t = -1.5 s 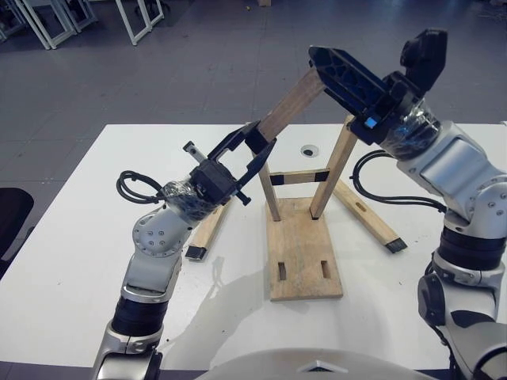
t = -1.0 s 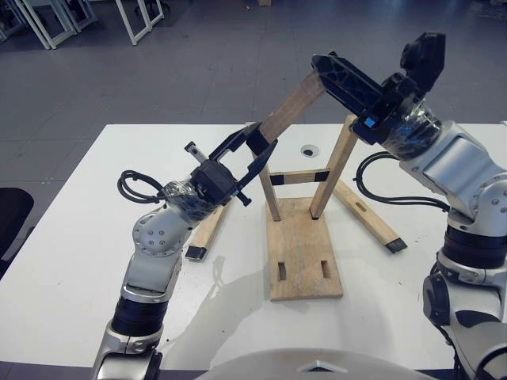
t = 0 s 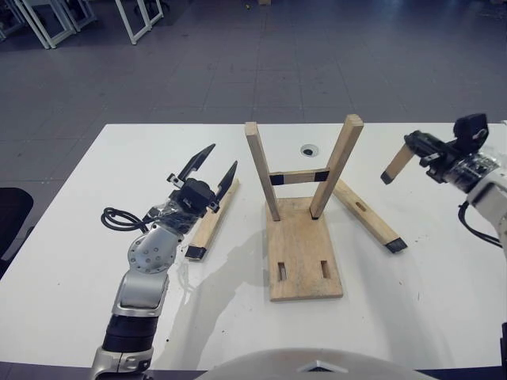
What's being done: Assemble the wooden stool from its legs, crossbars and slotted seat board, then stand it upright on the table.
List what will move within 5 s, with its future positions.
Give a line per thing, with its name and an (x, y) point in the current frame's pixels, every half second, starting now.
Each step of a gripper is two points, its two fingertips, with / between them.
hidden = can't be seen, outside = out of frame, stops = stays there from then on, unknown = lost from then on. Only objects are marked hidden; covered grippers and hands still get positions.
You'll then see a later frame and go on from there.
wooden crossbar with black ends: (400, 159) (391, 171) (383, 182) (379, 191) (395, 188) (396, 186) (396, 184) (396, 182) (395, 180) (399, 167) (419, 105)
slotted wooden leg: (367, 213) (368, 213) (369, 214) (373, 213) (390, 210) (389, 209) (388, 208) (387, 206) (387, 206) (388, 196) (397, 145)
left gripper: (215, 143)/(237, 161) (216, 145)/(237, 162) (217, 147)/(237, 164) (217, 148)/(238, 165) (216, 150)/(237, 166) (216, 152)/(236, 168) (216, 154)/(236, 169) (215, 157)/(235, 171) (214, 161)/(234, 175) (212, 157)/(231, 169) (201, 132)/(213, 135)
right gripper: (405, 138)/(414, 132) (395, 150)/(404, 145) (385, 163)/(394, 157) (381, 172)/(389, 166) (398, 166)/(406, 161) (393, 153)/(404, 149) (387, 140)/(402, 137) (392, 118)/(409, 115) (419, 98)/(441, 96) (397, 201)/(421, 198) (401, 160)/(426, 158)

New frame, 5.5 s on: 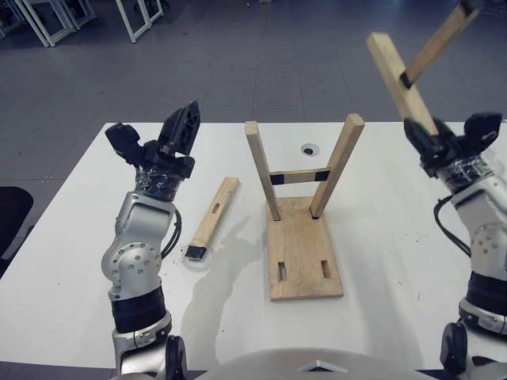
slotted wooden seat board: (302, 246) (302, 246) (302, 246) (302, 246) (302, 246) (302, 246) (302, 246) (301, 245) (300, 241) (299, 237) (285, 215)
wooden crossbar with black ends: (438, 42) (361, 3) (318, 21) (306, 39) (288, 48) (275, 58) (289, 135) (299, 190) (303, 209) (307, 229) (303, 211)
slotted wooden leg: (406, 93) (318, 48) (261, 72) (240, 102) (234, 112) (226, 118) (232, 164) (240, 197) (250, 211) (260, 226) (264, 218)
slotted wooden leg: (264, 173) (264, 173) (264, 173) (264, 173) (264, 173) (264, 173) (264, 173) (263, 172) (262, 169) (261, 166) (238, 148)
slotted wooden leg: (336, 168) (336, 168) (336, 168) (336, 168) (336, 168) (336, 168) (336, 168) (335, 167) (333, 164) (331, 161) (300, 140)
wooden crossbar with black ends: (299, 177) (299, 177) (299, 177) (299, 177) (299, 177) (299, 177) (299, 177) (299, 175) (298, 173) (296, 170) (271, 152)
left gripper: (190, 108)/(196, 101) (236, 83)/(244, 75) (272, 102)/(282, 99) (277, 95)/(288, 94) (266, 104)/(275, 104) (255, 108)/(264, 110) (260, 159)/(271, 175) (267, 196)/(278, 219) (275, 210)/(282, 233) (283, 224)/(287, 246) (280, 211)/(288, 230)
right gripper: (406, 120)/(432, 118) (346, 98)/(367, 95) (317, 132)/(332, 129) (304, 160)/(318, 155) (305, 173)/(315, 164) (311, 186)/(320, 170) (331, 207)/(350, 191) (344, 219)/(370, 202) (346, 215)/(375, 197) (349, 211)/(380, 193) (347, 209)/(379, 193)

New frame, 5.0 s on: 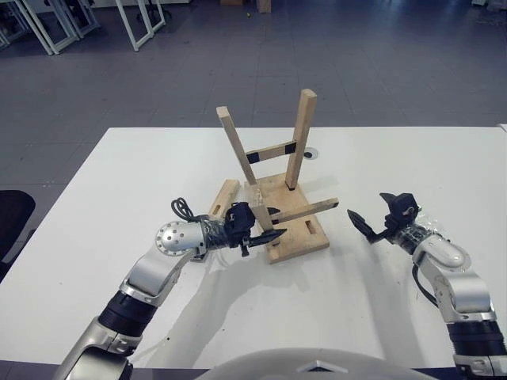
slotted wooden seat board: (285, 215) (284, 211) (281, 204) (280, 204) (280, 200) (279, 196) stops
wooden crossbar with black ends: (303, 211) (306, 203) (303, 195) (302, 194) (302, 190) (300, 184) stops
slotted wooden leg: (264, 218) (267, 209) (266, 202) (265, 201) (265, 196) (265, 189) stops
slotted wooden leg: (213, 218) (213, 218) (213, 218) (213, 218) (213, 218) (213, 218) (213, 218) (213, 218) (250, 164) (287, 111) (321, 67)
slotted wooden leg: (238, 148) (234, 145) (233, 142) (232, 141) (232, 139) stops
slotted wooden leg: (300, 140) (295, 135) (292, 129) (291, 128) (290, 125) stops
wooden crossbar with black ends: (271, 152) (267, 147) (265, 142) (264, 141) (264, 138) (262, 134) stops
left gripper: (280, 211)/(288, 230) (283, 204)/(291, 222) (267, 204)/(280, 231) (270, 80)/(285, 92) (276, 23)/(297, 31) (275, 62)/(300, 82) (190, 177)/(219, 184) (194, 234)/(216, 236) (220, 196)/(239, 197) (246, 159)/(262, 159) (261, 123)/(274, 123)
right gripper: (347, 209)/(379, 193) (347, 207)/(379, 193) (348, 206)/(381, 192) (349, 207)/(382, 193) (349, 208)/(382, 196) (349, 209)/(382, 198) (349, 212)/(383, 200) (348, 213)/(381, 200) (333, 178)/(348, 175) (318, 142)/(315, 150) (308, 112)/(291, 128)

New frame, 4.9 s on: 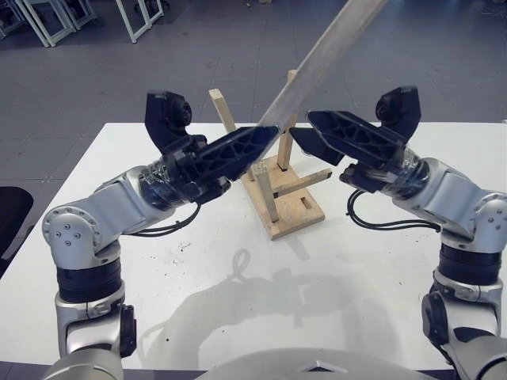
slotted wooden seat board: (279, 196) (279, 196) (279, 196) (279, 196) (276, 197) (264, 201) (267, 202) (271, 210) (272, 212) (275, 211) (291, 208)
wooden crossbar with black ends: (300, 184) (300, 184) (300, 184) (300, 184) (292, 186) (262, 196) (268, 197) (256, 202) (256, 205) (265, 205) (279, 198)
slotted wooden leg: (265, 189) (265, 189) (265, 189) (265, 189) (256, 190) (220, 191) (226, 192) (218, 186) (219, 186) (227, 188) (243, 180)
slotted wooden leg: (317, 67) (337, 68) (356, 69) (404, 55) (373, 155) (333, 194) (336, 183) (316, 200) (310, 196) (310, 197) (321, 206)
slotted wooden leg: (233, 137) (233, 137) (233, 137) (233, 137) (233, 136) (232, 133) (235, 134) (258, 135) (264, 135) (265, 135) (285, 134)
slotted wooden leg: (289, 122) (289, 122) (289, 122) (289, 122) (290, 124) (294, 132) (297, 132) (319, 147) (325, 150) (327, 147) (345, 149)
wooden crossbar with black ends: (263, 134) (263, 134) (263, 134) (263, 134) (263, 135) (263, 138) (266, 139) (287, 146) (294, 149) (295, 147) (313, 146)
left gripper: (267, 129)/(280, 128) (238, 98)/(253, 101) (208, 67)/(227, 74) (169, 34)/(178, 44) (216, 180)/(234, 187) (223, 192)/(237, 204) (227, 189)/(239, 200) (232, 185)/(246, 196) (235, 184)/(250, 196) (239, 188)/(253, 198) (239, 195)/(253, 203)
right gripper: (307, 114)/(289, 130) (313, 106)/(298, 119) (318, 98)/(308, 108) (362, 64)/(368, 79) (344, 174)/(361, 166) (308, 214)/(316, 203) (313, 206)/(321, 193) (293, 225)/(301, 210) (283, 220)/(293, 206) (286, 221)/(294, 206) (296, 223)/(313, 208)

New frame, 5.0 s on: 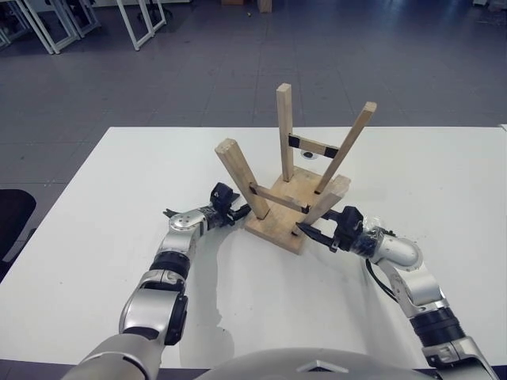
slotted wooden seat board: (291, 208) (299, 199) (303, 196) (304, 194) (304, 193) (304, 192) (307, 192) (308, 193) (310, 194) (313, 193) (315, 192)
wooden crossbar with black ends: (279, 198) (286, 186) (291, 181) (293, 179) (294, 180) (295, 179) (301, 179) (304, 180) (305, 180) (305, 179) (304, 177)
slotted wooden leg: (243, 180) (254, 166) (259, 162) (261, 160) (260, 160) (261, 160) (266, 160) (270, 160) (272, 160) (273, 158) (274, 154)
slotted wooden leg: (321, 206) (323, 196) (326, 191) (326, 188) (326, 186) (327, 185) (331, 184) stops
slotted wooden leg: (285, 134) (298, 126) (302, 123) (303, 122) (302, 122) (301, 121) (304, 121) (308, 122) (312, 122) (318, 122) (324, 120)
slotted wooden leg: (345, 149) (353, 143) (357, 139) (358, 138) (356, 137) (356, 135) (359, 136) (363, 138) (368, 140) (373, 140) (378, 140)
wooden crossbar with black ends: (313, 146) (323, 139) (327, 136) (329, 135) (327, 134) (326, 133) (330, 133) (333, 134) (337, 136) (342, 136) (348, 136)
left gripper: (239, 195)/(253, 203) (166, 65)/(199, 82) (257, 108)/(279, 131) (303, 136)/(314, 161) (308, 143)/(314, 169) (307, 142)/(313, 167) (309, 140)/(313, 166) (310, 142)/(316, 168) (310, 143)/(317, 169) (271, 108)/(288, 134) (205, 49)/(239, 74)
right gripper: (296, 223)/(313, 208) (299, 212)/(318, 199) (302, 207)/(319, 194) (303, 204)/(319, 192) (303, 203)/(318, 191) (306, 204)/(320, 189) (310, 205)/(323, 189) (313, 205)/(325, 192) (323, 219)/(334, 204) (319, 198)/(332, 181) (304, 147)/(321, 130)

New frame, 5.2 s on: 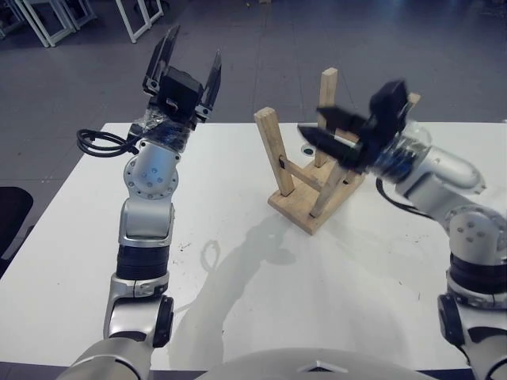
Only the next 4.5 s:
slotted wooden seat board: (316, 192) (316, 196) (315, 202) (316, 204) (318, 201) (318, 201) (316, 205) (311, 215) (306, 226) (307, 227)
wooden crossbar with black ends: (303, 176) (293, 173) (283, 165) (283, 160) (284, 165) (284, 165) (282, 163) (274, 171) (265, 186) (265, 187)
slotted wooden leg: (275, 153) (273, 150) (279, 143) (285, 139) (278, 143) (278, 143) (282, 142) (278, 149) (266, 162) (267, 163)
slotted wooden leg: (333, 185) (313, 188) (283, 184) (275, 180) (286, 188) (286, 188) (278, 186) (264, 196) (256, 215) (256, 216)
slotted wooden leg: (326, 119) (336, 125) (354, 138) (364, 144) (356, 135) (356, 135) (362, 141) (362, 153) (354, 162) (355, 163)
slotted wooden leg: (380, 139) (385, 150) (383, 174) (377, 186) (387, 177) (387, 177) (383, 186) (379, 203) (378, 217) (379, 218)
wooden crossbar with black ends: (350, 135) (354, 144) (361, 159) (364, 165) (364, 158) (364, 158) (365, 166) (362, 180) (357, 191) (357, 192)
left gripper: (179, 25)/(219, 50) (223, 104)/(250, 130) (244, 160)/(262, 185) (240, 150)/(252, 174) (269, 155)/(276, 183) (279, 166)/(287, 193) (278, 171)/(286, 194) (266, 184)/(275, 206) (255, 202)/(266, 224) (254, 203)/(265, 224)
right gripper: (298, 127)/(317, 109) (333, 91)/(350, 82) (301, 179)/(315, 155) (329, 160)/(340, 132) (399, 138)/(407, 114) (410, 159)/(417, 140) (385, 192)/(395, 174) (366, 215)/(373, 197) (363, 224)/(362, 207) (364, 226)/(362, 209)

